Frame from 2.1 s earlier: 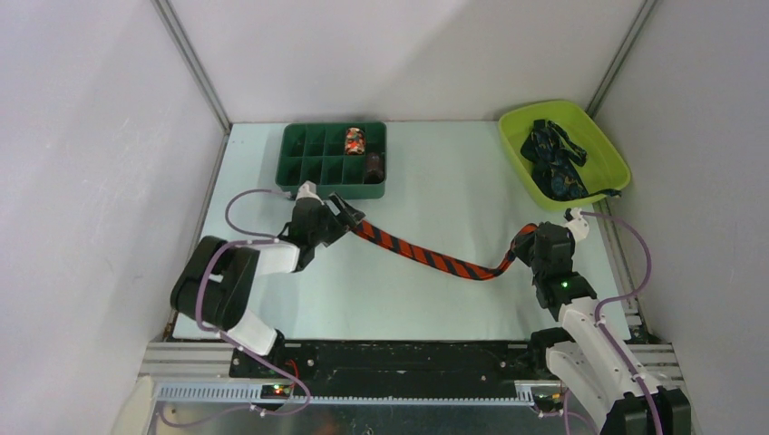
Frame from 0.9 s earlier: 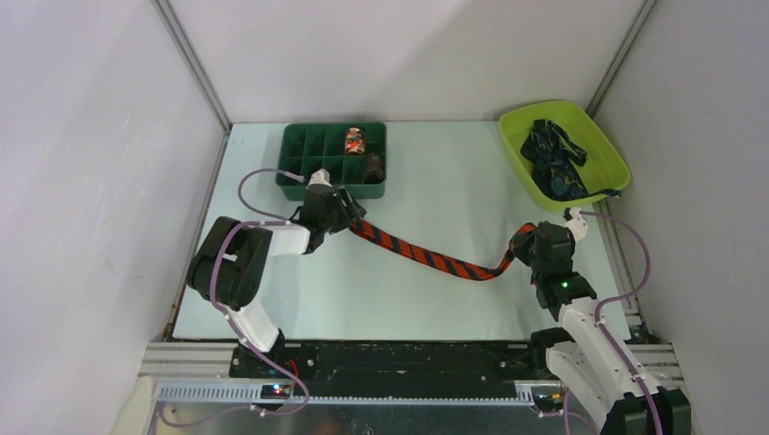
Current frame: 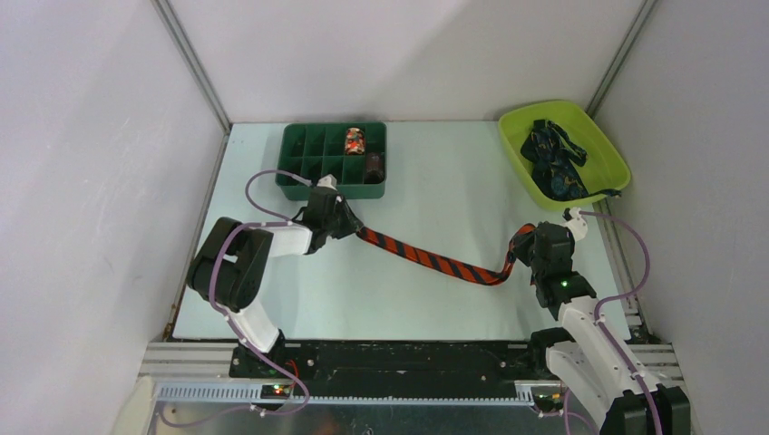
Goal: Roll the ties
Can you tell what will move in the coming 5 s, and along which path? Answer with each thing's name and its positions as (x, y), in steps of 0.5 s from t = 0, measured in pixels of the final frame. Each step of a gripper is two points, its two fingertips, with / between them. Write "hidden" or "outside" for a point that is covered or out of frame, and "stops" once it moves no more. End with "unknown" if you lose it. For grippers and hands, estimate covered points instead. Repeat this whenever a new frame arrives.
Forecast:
orange and navy striped tie: (448, 264) (449, 262) (450, 256) (450, 249) (449, 252) (449, 252) (450, 252) (450, 253) (446, 246) (434, 245) (424, 241)
robot's left gripper: (359, 226)/(362, 225) (361, 226)/(361, 226) (358, 213)/(358, 213) (357, 201)/(357, 201) (346, 216)/(362, 212) (342, 219)/(360, 214) (348, 217)/(363, 213) (356, 218)/(359, 217) (351, 205)/(351, 205) (352, 203)/(352, 203) (332, 192)/(332, 192)
robot's right gripper: (517, 237)/(517, 237) (519, 232)/(519, 232) (519, 219)/(519, 219) (526, 212)/(526, 212) (521, 228)/(521, 228) (522, 228)/(522, 228) (521, 228)/(521, 228) (521, 228)/(521, 228) (537, 230)/(537, 230) (530, 244)/(535, 248) (515, 243)/(532, 258)

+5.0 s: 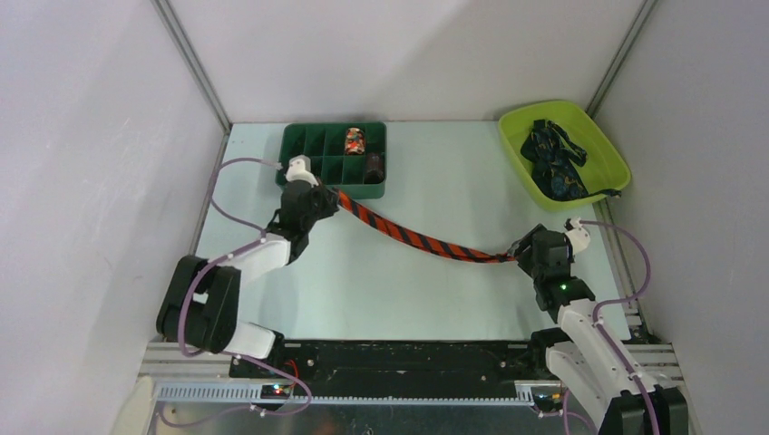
robot's left gripper: (336, 195)/(336, 195) (310, 182)/(310, 182) (304, 181)/(304, 181) (279, 192)/(279, 192) stops
robot's right gripper: (516, 244)/(532, 259) (511, 229)/(536, 250) (520, 247)/(523, 250) (519, 244)/(530, 255) (512, 249)/(522, 256) (515, 252)/(525, 260) (517, 252)/(528, 260) (517, 256)/(522, 259) (521, 250)/(521, 250) (523, 263)/(523, 263) (525, 274)/(525, 274)

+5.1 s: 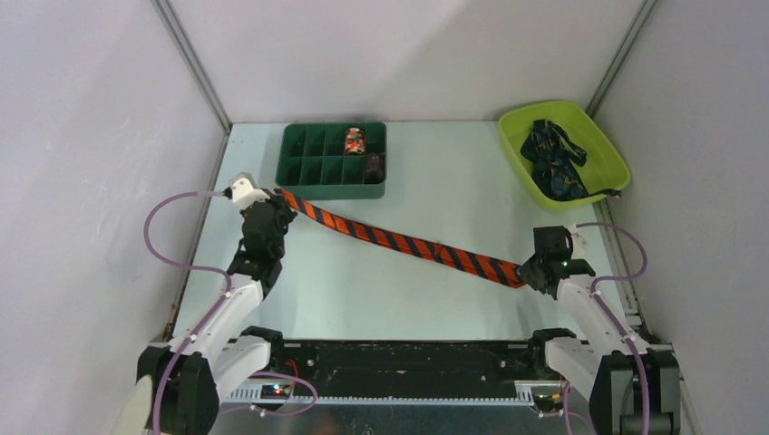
orange and navy striped tie: (410, 244) (410, 244) (411, 245) (411, 245) (411, 245) (410, 245) (408, 244) (405, 243) (420, 242) (456, 249) (480, 259)
robot's left gripper: (280, 196)/(280, 196) (279, 196)/(279, 196) (278, 197)/(278, 197) (278, 197)/(278, 197) (279, 197)/(279, 197) (279, 197)/(279, 197) (279, 198)/(279, 198) (277, 198)/(277, 198) (289, 200)/(289, 200) (318, 206)/(318, 206) (350, 210)/(350, 210)
robot's right gripper: (525, 276)/(525, 276) (521, 274)/(521, 274) (519, 262)/(534, 276) (521, 245)/(545, 270) (532, 263)/(542, 280) (524, 273)/(531, 285) (520, 268)/(526, 278) (522, 271)/(522, 271) (549, 256)/(549, 256) (587, 268)/(587, 268) (617, 288)/(617, 288)

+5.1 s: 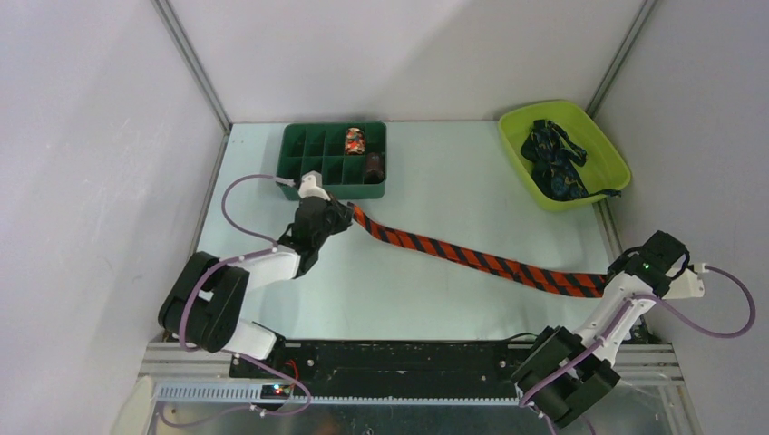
robot's left gripper: (352, 209)/(352, 209) (360, 203)/(360, 203) (356, 203)/(356, 203) (353, 205)/(354, 204) (340, 205)/(355, 198) (362, 210)/(363, 210) (401, 249)/(401, 249) (401, 254)/(401, 254) (402, 248)/(402, 248) (402, 241)/(402, 241) (401, 239)/(401, 239)
robot's right gripper: (618, 289)/(618, 289) (621, 292)/(622, 301) (597, 251)/(606, 273) (475, 228)/(493, 235) (438, 225)/(457, 225) (424, 202)/(428, 202) (424, 215)/(424, 215) (416, 218)/(416, 218) (411, 221)/(411, 221) stops

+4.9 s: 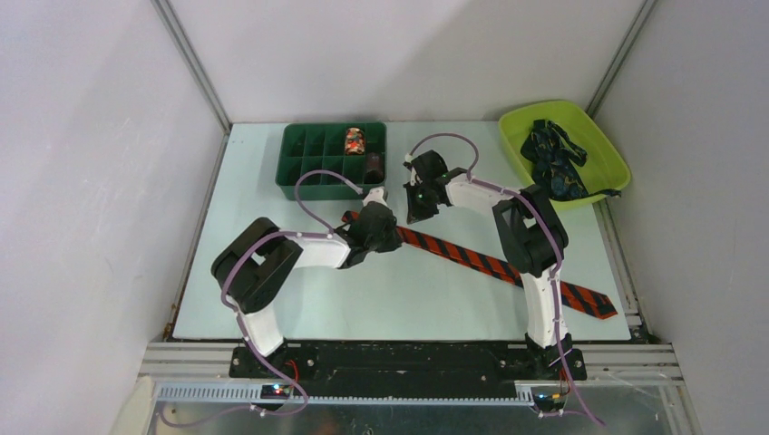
robot's left gripper: (401, 239)/(401, 239) (401, 233)/(401, 233) (400, 230)/(400, 230) (363, 202)/(367, 201) (325, 221)/(349, 208) (294, 205)/(320, 189) (312, 218)/(333, 204) (335, 219)/(346, 211) (337, 207)/(337, 207) stops
robot's right gripper: (409, 222)/(409, 222) (408, 223)/(408, 223) (408, 223)/(408, 223) (408, 206)/(410, 206) (390, 212)/(390, 212) (390, 209)/(390, 209) (377, 212)/(377, 212) (371, 217)/(371, 217) stops

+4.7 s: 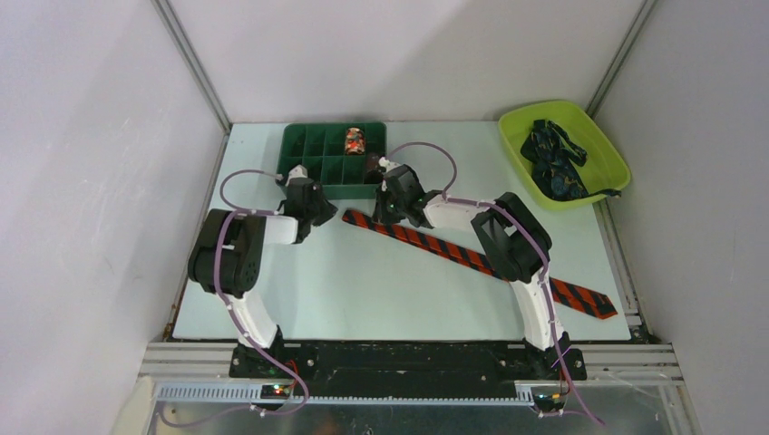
robot's left gripper: (335, 209)/(335, 209) (336, 209)/(336, 209) (340, 211)/(340, 211) (342, 212)/(342, 212) (346, 215)/(346, 215) (347, 215)/(347, 215) (349, 208)/(349, 208) (357, 204)/(357, 204) stops

